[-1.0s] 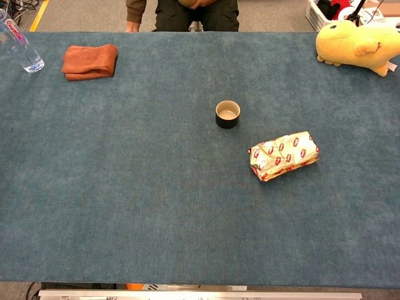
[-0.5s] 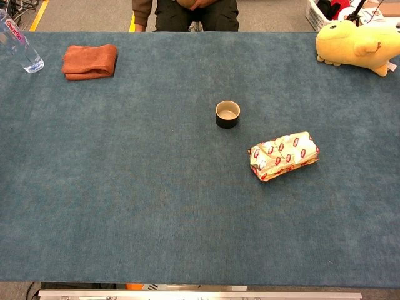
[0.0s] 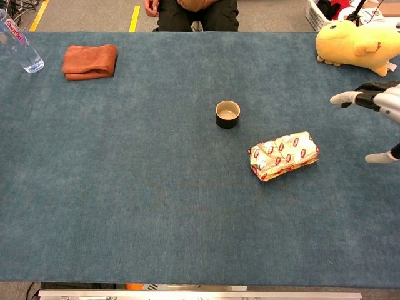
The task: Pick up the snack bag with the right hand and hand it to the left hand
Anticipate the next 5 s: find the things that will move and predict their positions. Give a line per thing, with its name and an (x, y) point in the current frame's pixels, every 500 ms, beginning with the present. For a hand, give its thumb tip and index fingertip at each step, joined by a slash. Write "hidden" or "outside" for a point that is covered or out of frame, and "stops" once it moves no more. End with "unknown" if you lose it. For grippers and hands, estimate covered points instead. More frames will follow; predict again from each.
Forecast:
gold snack bag with red logos: (284, 156) (284, 157) (283, 158) (283, 159) (281, 159) (279, 150) (268, 125) (230, 102) (194, 86) (166, 85) (145, 87)
right robot hand: (367, 159)/(332, 100) (320, 165)/(284, 120) (308, 170)/(271, 129) (306, 170)/(273, 133) (299, 164)/(277, 137) (296, 154)/(277, 127) (287, 132)/(267, 101) (253, 109)/(231, 75) (221, 92)/(197, 57) (196, 89)/(170, 55) (174, 89)/(146, 56)
left robot hand: outside outside outside outside outside outside outside outside (0, 78)/(9, 56) (0, 83)/(17, 67) (9, 92)/(31, 80)

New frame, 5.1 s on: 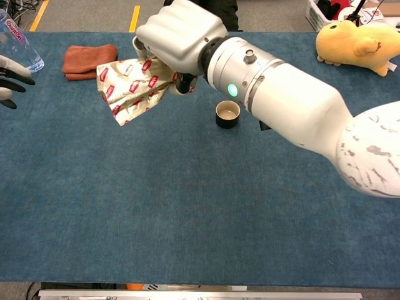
gold snack bag with red logos: (141, 87) (119, 89) (106, 89) (96, 91) (89, 94) (87, 97) (86, 99) (87, 99) (85, 97) (92, 101) (95, 101)
right robot hand: (170, 89)/(142, 56) (149, 89)/(119, 58) (136, 87)/(106, 58) (125, 87)/(93, 60) (118, 90)/(84, 64) (115, 93)/(81, 68) (114, 95)/(81, 71) (116, 96)/(83, 71) (120, 94)/(73, 54) (139, 81)/(77, 27) (181, 77)/(117, 18)
left robot hand: (11, 94)/(34, 83) (31, 101)/(54, 93) (42, 99)/(62, 94) (55, 102)/(72, 93) (66, 99)/(77, 91) (73, 101)/(79, 92) (76, 103)/(78, 94) (78, 101)/(75, 95) (79, 101)/(74, 96) (77, 109)/(72, 101) (76, 110)/(70, 100)

